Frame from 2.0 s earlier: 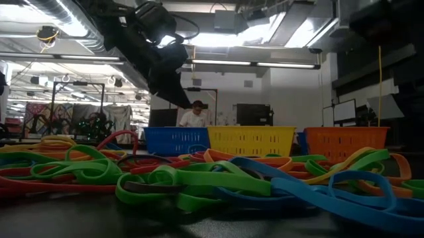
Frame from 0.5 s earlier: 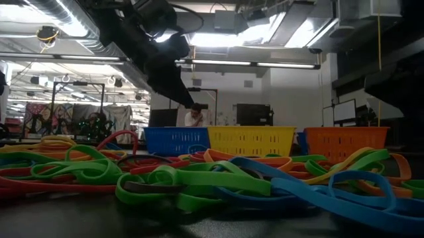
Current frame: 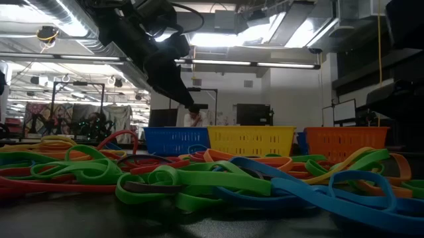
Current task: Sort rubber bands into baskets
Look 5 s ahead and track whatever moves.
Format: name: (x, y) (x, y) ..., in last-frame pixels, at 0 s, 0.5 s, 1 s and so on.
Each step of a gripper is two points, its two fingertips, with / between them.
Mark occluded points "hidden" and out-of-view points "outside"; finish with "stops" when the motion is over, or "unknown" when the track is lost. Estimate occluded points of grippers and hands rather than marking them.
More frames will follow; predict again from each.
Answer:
orange rubber band: (391, 169) (394, 169) (371, 155) (348, 141) (297, 123) (228, 102) (192, 98) (184, 101) hidden hidden hidden
green rubber band: (366, 163) (370, 163) (365, 165) (360, 166) (363, 168) (373, 171) (376, 172) stops
robot's left gripper: (191, 105)/(192, 103) (191, 105)/(192, 103) (191, 105)/(192, 103) (191, 105)/(192, 103) (192, 91)/(192, 89) (161, 68)/(159, 64) (137, 76)/(133, 71) (137, 76)/(134, 70) (132, 92)/(130, 86) (129, 126)/(126, 123) (124, 149)/(120, 147)
robot's right gripper: outside outside outside (389, 130)/(389, 130) (265, 92)/(265, 92) (206, 91)/(206, 91) (199, 86)/(199, 86) (193, 104)/(191, 102) (207, 96)/(204, 94) (250, 64)/(245, 64) (303, 46)/(293, 51)

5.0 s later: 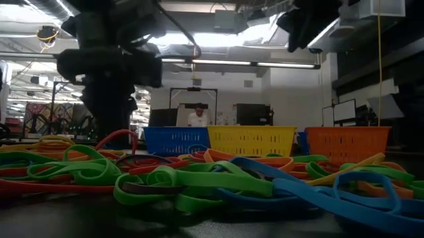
blue rubber band: (114, 148) (113, 149) (157, 122) (202, 95) (211, 91) hidden hidden hidden hidden hidden hidden
green rubber band: (376, 172) (376, 172) (376, 172) (376, 172) (376, 172) (376, 172) (376, 172) (376, 172) (378, 142) (372, 84) (328, 91)
robot's left gripper: (124, 149)/(120, 147) (117, 158)/(115, 157) (160, 123)/(160, 123) (204, 90)/(204, 90) (210, 92)/(210, 92) (204, 111)/(207, 110) (204, 117)/(207, 117) (208, 116)/(211, 116) (210, 115)/(213, 115) (210, 115)/(213, 115) (214, 114)/(217, 114)
robot's right gripper: (303, 46)/(293, 51) (335, 53)/(320, 60) (380, 85)/(358, 92) outside/(411, 105) outside/(412, 116) outside/(412, 119) outside outside outside (378, 65)/(378, 65) (336, 87)/(336, 87)

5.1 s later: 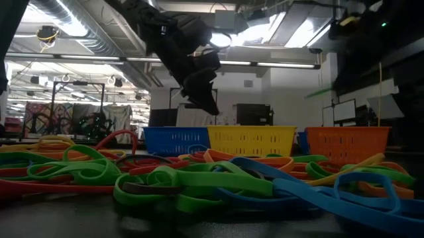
green rubber band: (319, 93) (322, 114) (316, 123) hidden hidden hidden hidden hidden hidden hidden hidden
orange rubber band: (189, 158) (189, 158) (189, 158) (189, 158) (189, 158) (189, 158) (189, 158) (189, 158) (189, 158) (189, 158) (185, 150)
robot's left gripper: (215, 114)/(218, 113) (223, 109)/(226, 109) (232, 91)/(234, 90) (221, 86)/(224, 86) (219, 90)/(220, 88) (207, 96)/(204, 90) (194, 123)/(190, 118) (198, 129)/(195, 124) (203, 137)/(201, 134) (198, 153)/(195, 151) (199, 146)/(199, 146)
robot's right gripper: (333, 90)/(333, 90) (335, 108)/(335, 108) (328, 117)/(328, 117) (328, 118)/(328, 116) (328, 118)/(329, 114) (328, 119)/(328, 116) (328, 120)/(328, 118) (328, 119)/(328, 118) (323, 118)/(324, 116) stops

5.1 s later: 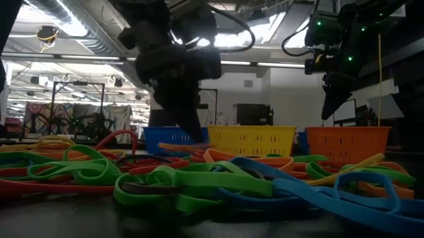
blue rubber band: (195, 141) (183, 96) hidden hidden hidden hidden hidden hidden hidden hidden hidden
blue rubber band: (150, 159) (150, 159) (150, 159) (150, 159) (150, 159) (150, 159) (150, 159) (150, 159) (150, 159) (155, 152) (169, 133)
orange rubber band: (184, 147) (181, 155) stops
robot's left gripper: (201, 139)/(201, 139) (194, 87)/(194, 86) (183, 68)/(183, 68) (202, 59)/(202, 59) (198, 119)/(199, 119) (203, 104)/(207, 102) (201, 70)/(201, 63) (170, 94)/(163, 88) (161, 151)/(151, 151) (155, 158)/(150, 158) (155, 148)/(155, 148)
robot's right gripper: (323, 118)/(324, 117) (323, 117)/(322, 113) (295, 101)/(299, 98) (297, 103)/(301, 101) (294, 103)/(298, 103) stops

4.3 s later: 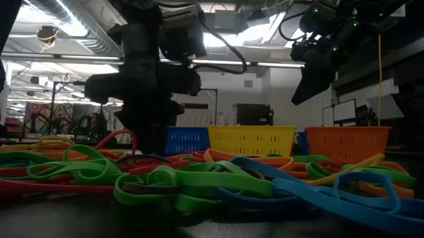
blue rubber band: (150, 159) (164, 140) (177, 121) (211, 89) (204, 88) hidden hidden hidden hidden hidden hidden
orange rubber band: (180, 158) (180, 158) (180, 158) (180, 158) (180, 158) (180, 158) (180, 158) (180, 158) (180, 158) (180, 158) (182, 143)
robot's left gripper: (159, 157)/(150, 158) (151, 158)/(150, 158) (172, 113)/(172, 113) (206, 79)/(206, 79) (200, 81)/(200, 81) (197, 85)/(200, 84) (193, 95)/(195, 91) (197, 77)/(194, 71) (191, 106)/(186, 102) (181, 156)/(174, 155) (175, 161)/(175, 161)

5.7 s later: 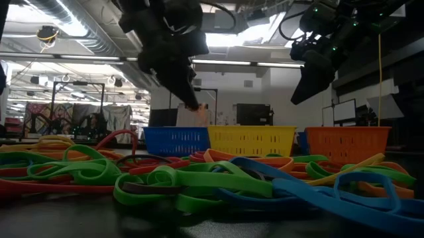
long red rubber band: (117, 148) (117, 148) (117, 148) (117, 148) (117, 148) (117, 148) (117, 149) (149, 123) (214, 80) (252, 55) (254, 56)
robot's left gripper: (197, 108)/(197, 108) (195, 111)/(195, 111) (200, 102)/(197, 98) (186, 93)/(176, 86) (155, 90)/(139, 77) (127, 102)/(112, 86) (123, 150)/(112, 144) (164, 93)/(163, 93) (230, 18)/(230, 17) (257, 9)/(257, 9) (255, 18)/(255, 17)

